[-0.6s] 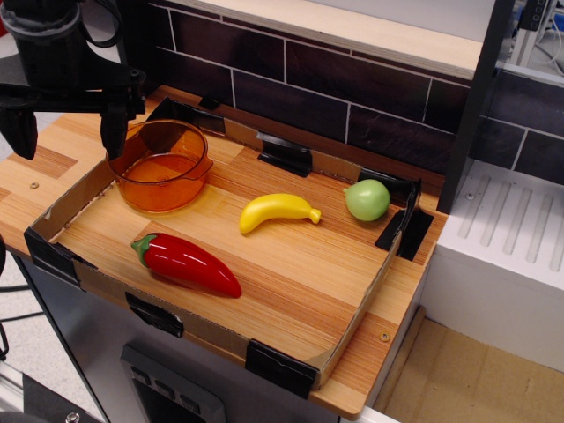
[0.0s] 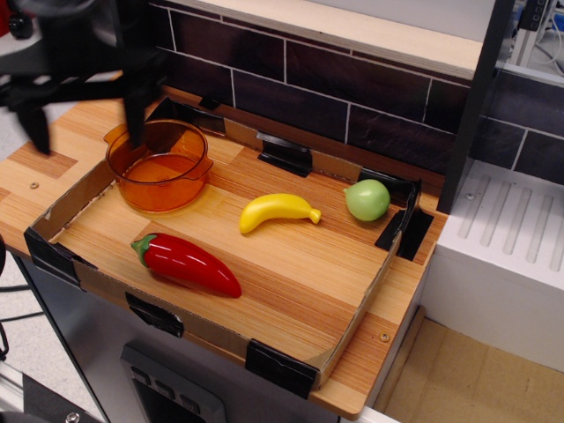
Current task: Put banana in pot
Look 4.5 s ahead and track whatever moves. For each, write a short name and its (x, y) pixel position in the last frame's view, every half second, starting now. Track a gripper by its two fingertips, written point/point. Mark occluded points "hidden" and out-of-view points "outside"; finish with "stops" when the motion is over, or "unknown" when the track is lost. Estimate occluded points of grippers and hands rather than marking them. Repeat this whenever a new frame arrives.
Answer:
yellow toy banana: (278, 210) (278, 210) (278, 210) (278, 210) (276, 214) (273, 219) (266, 177) (214, 131) (144, 115) (165, 158)
black robot gripper: (44, 153)/(137, 146) (145, 154)/(206, 126) (247, 155)/(275, 106) (266, 203)/(285, 156) (268, 230)/(283, 191) (266, 237)/(276, 213) (256, 194)/(267, 172) (202, 149)/(216, 128) (131, 132)/(151, 113) (140, 147)/(164, 113)

